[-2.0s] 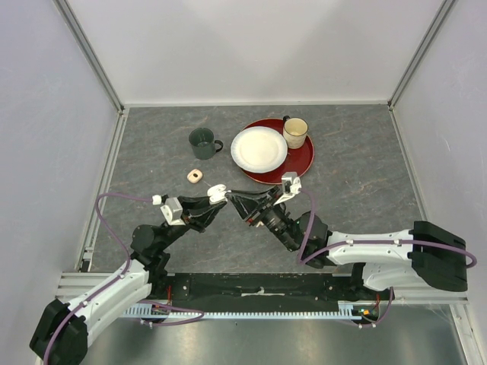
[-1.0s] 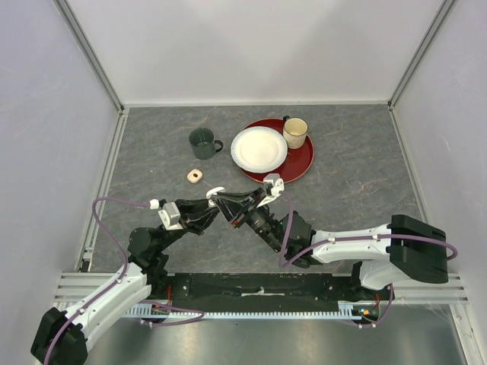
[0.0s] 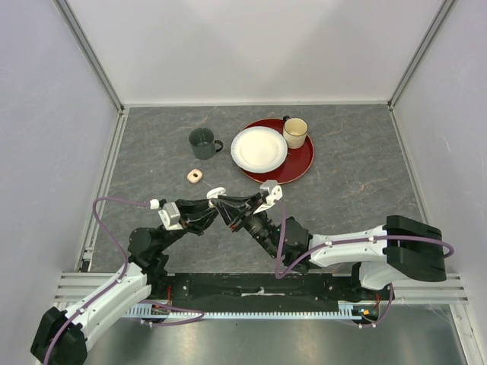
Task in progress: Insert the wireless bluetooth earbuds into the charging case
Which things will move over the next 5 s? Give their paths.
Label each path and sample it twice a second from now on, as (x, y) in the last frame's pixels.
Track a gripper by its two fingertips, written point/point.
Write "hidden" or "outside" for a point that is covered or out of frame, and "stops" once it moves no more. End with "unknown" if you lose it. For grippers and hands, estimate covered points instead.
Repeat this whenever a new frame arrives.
white charging case: (216, 196) (215, 195) (214, 195) (214, 194) (214, 195) (218, 199) (223, 205) (228, 210) (232, 208) (244, 197) (247, 198)
white earbud: (212, 200) (211, 200) (211, 200) (211, 199) (211, 200) (215, 204) (220, 209) (224, 214) hidden hidden hidden
robot's left gripper: (222, 198)/(224, 203) (221, 197)/(224, 202) (221, 197)/(224, 202) (220, 197)/(223, 201) (220, 197)/(222, 201) (220, 197)/(222, 201) (229, 208)/(231, 213) (232, 212)/(233, 217) (235, 208)/(236, 212) (245, 201)/(248, 202) (256, 199)/(258, 198)
robot's right gripper: (213, 199)/(215, 197) (212, 199)/(215, 197) (208, 200)/(214, 195) (203, 204)/(217, 194) (203, 199)/(221, 188) (208, 184)/(231, 174) (226, 164)/(247, 161) (225, 185)/(245, 180) (236, 196)/(256, 191) (274, 182)/(297, 186) (284, 177)/(307, 183)

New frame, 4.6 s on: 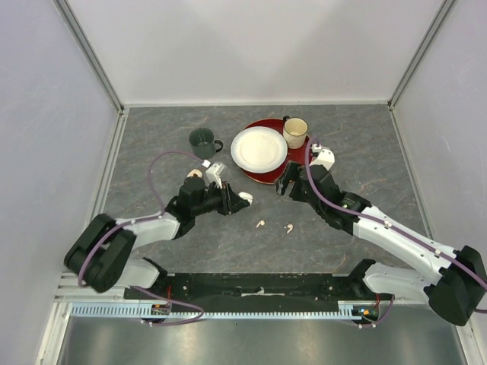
robot's left gripper: (246, 202)/(249, 203) (256, 199)/(259, 199) (256, 200)/(258, 199) (254, 200)/(262, 196) (247, 200)/(259, 195) (218, 180)/(238, 179) (176, 162)/(197, 171) (189, 169)/(203, 181) (190, 175)/(203, 186) (191, 172)/(202, 181) (191, 173)/(201, 180)
robot's right gripper: (277, 181)/(300, 185) (285, 177)/(307, 183) (287, 177)/(309, 183) (286, 178)/(308, 183) (285, 178)/(307, 184) (284, 180)/(306, 185) (283, 180)/(305, 185) (282, 180)/(303, 185) (280, 182)/(302, 187) stops

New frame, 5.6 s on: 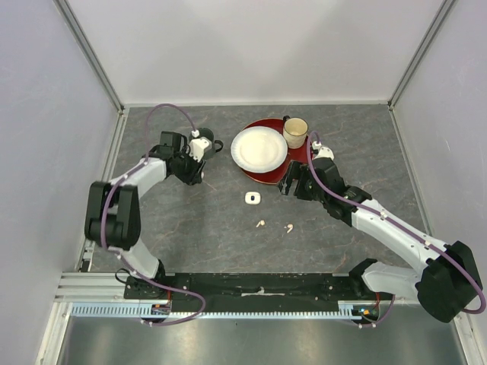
beige charging case: (197, 176) (232, 179) (247, 190) (250, 188) (250, 185) (257, 178) stops
robot's left gripper: (195, 175)/(201, 180) (231, 175)/(235, 186) (247, 184)/(249, 196) (249, 186)/(252, 198) (248, 179)/(255, 201) (231, 174)/(246, 191) (240, 175)/(246, 186) (248, 178)/(249, 186) (255, 180)/(255, 184) (258, 179)/(258, 182) (260, 181)/(260, 184)
robot's right gripper: (278, 184)/(300, 188) (258, 178)/(271, 179) (249, 181)/(259, 180) (248, 190)/(253, 189) (249, 186)/(251, 186) (259, 176)/(261, 176) (261, 176)/(263, 175) (261, 177)/(262, 176) stops

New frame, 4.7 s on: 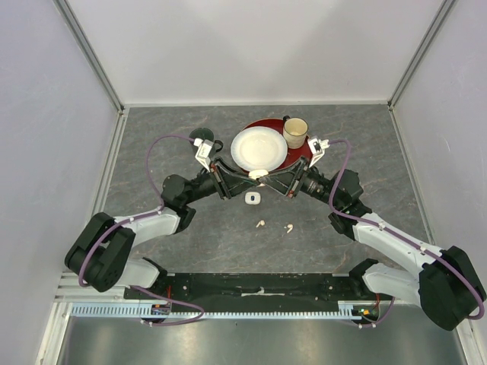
beige charging case: (258, 177) (258, 181) (252, 182) (251, 181) (251, 180) (250, 180) (250, 180) (251, 179) (250, 182) (245, 195) (244, 200)
robot's left gripper: (259, 179)/(259, 182) (258, 182)/(259, 185) (250, 182)/(252, 187) (249, 181)/(252, 186) (250, 180)/(253, 185) (252, 177)/(256, 184) (255, 176)/(258, 182) (256, 176)/(259, 182) (256, 178)/(259, 183) (250, 192)/(252, 198) (250, 198)/(252, 204)
robot's right gripper: (260, 178)/(261, 177) (258, 176)/(265, 174) (255, 171)/(263, 178) (250, 173)/(255, 185) (251, 176)/(254, 184) (251, 176)/(252, 184) (251, 175)/(252, 183) (252, 175)/(252, 183) (252, 176)/(253, 186) (258, 175)/(267, 169) (247, 205)/(258, 194)

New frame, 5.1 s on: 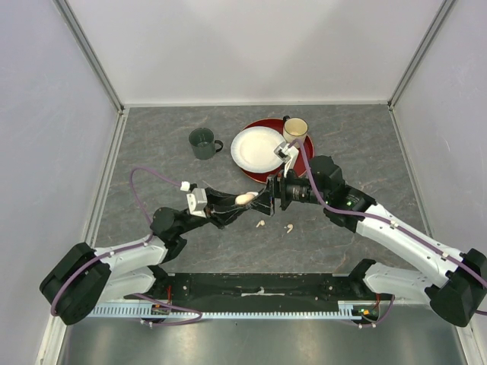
beige charging case: (244, 200) (242, 201) (238, 201) (230, 203) (219, 207) stops
robot's left gripper: (250, 198)/(252, 204) (248, 199)/(250, 205) (246, 204)/(248, 211) (239, 203)/(242, 209) (226, 207)/(229, 214) stops
robot's right gripper: (247, 205)/(258, 193) (246, 202)/(258, 192) (242, 194)/(255, 185) (251, 182)/(264, 172) (284, 209)/(296, 211) (288, 220)/(299, 223) (286, 220)/(295, 222) (286, 220)/(295, 222) (286, 222)/(294, 224) (288, 223)/(292, 224) (282, 221)/(290, 220)

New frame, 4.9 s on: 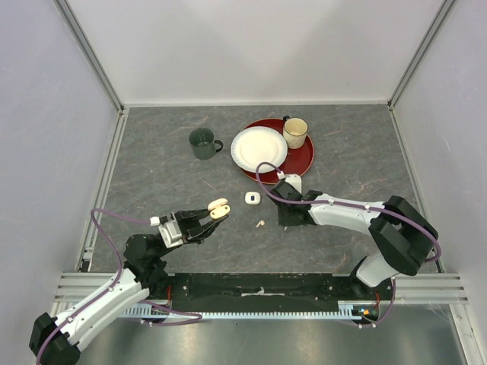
beige charging case: (219, 208) (219, 208) (219, 208) (220, 208) (222, 207) (226, 203) (229, 199) stops
beige earbud: (286, 226) (286, 226) (285, 226) (285, 226) (282, 220) (275, 204) (268, 188) (256, 183) (243, 187) (238, 190) (234, 194)
robot's left gripper: (225, 207)/(228, 214) (225, 207)/(228, 214) (225, 207)/(228, 214) (226, 207)/(229, 214) (226, 207)/(229, 214) (227, 207)/(230, 213) (232, 202)/(235, 208) (236, 198)/(239, 203) stops
robot's right gripper: (283, 221)/(289, 220) (282, 221)/(288, 221) (284, 221)/(287, 221) (280, 222)/(290, 222) (283, 223)/(290, 223) (283, 220)/(286, 220) (272, 182)/(275, 181) (252, 182)/(255, 181) (240, 187)/(243, 186) (233, 192)/(235, 190) (232, 192)/(235, 190)

